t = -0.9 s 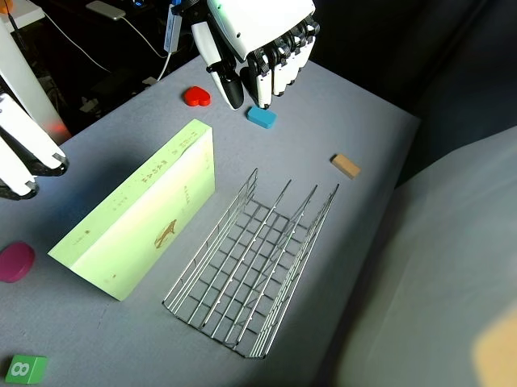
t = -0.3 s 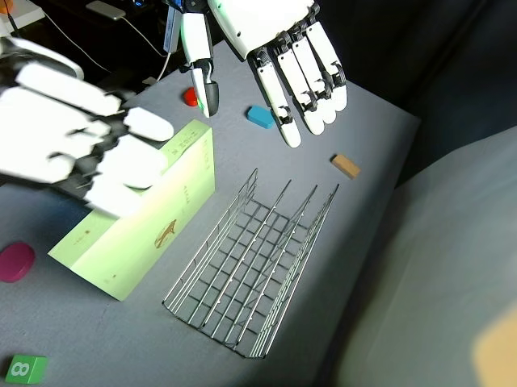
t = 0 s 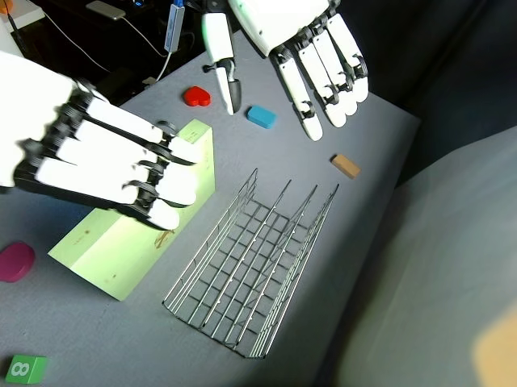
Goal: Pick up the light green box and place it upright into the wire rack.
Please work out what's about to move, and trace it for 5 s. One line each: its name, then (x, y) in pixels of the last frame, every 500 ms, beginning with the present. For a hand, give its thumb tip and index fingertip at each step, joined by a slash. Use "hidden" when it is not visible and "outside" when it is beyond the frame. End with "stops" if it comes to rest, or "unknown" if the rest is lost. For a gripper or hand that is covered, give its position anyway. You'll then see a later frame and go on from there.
light green box: (140, 209) (140, 209) (140, 209) (140, 209) (140, 209) (121, 209) (127, 204) (174, 206) (200, 217) (219, 217) (220, 223)
left robot hand: (107, 105)/(200, 156) (134, 119)/(224, 143) (137, 157)/(230, 181) (142, 163)/(218, 189) (149, 169)/(191, 191) (134, 167)/(174, 189) (136, 147)/(192, 168) (192, 139)/(250, 157) (220, 155)/(267, 173) (235, 164)/(278, 179) (233, 173)/(276, 190)
right robot hand: (233, 113)/(317, 139) (262, 104)/(340, 123) (262, 103)/(335, 125) (265, 101)/(339, 123) (268, 100)/(341, 122) (266, 100)/(338, 122) (267, 99)/(338, 121) (267, 97)/(338, 120) stops

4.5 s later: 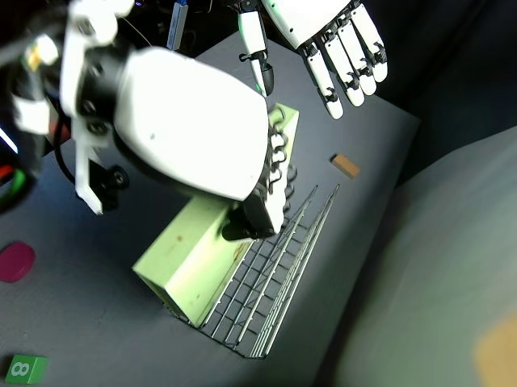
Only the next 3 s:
light green box: (219, 217) (220, 223) (221, 229) (221, 235) (224, 234) stops
left robot hand: (235, 164)/(278, 179) (233, 173)/(276, 190) (231, 182)/(274, 200) (229, 192)/(271, 211) (200, 181)/(262, 209) (171, 170)/(253, 207) (69, 177)/(149, 222)
right robot hand: (267, 95)/(338, 118) (267, 95)/(339, 117) (267, 95)/(339, 117) (267, 94)/(339, 117) (260, 95)/(333, 119) (253, 97)/(327, 121) (227, 106)/(294, 130)

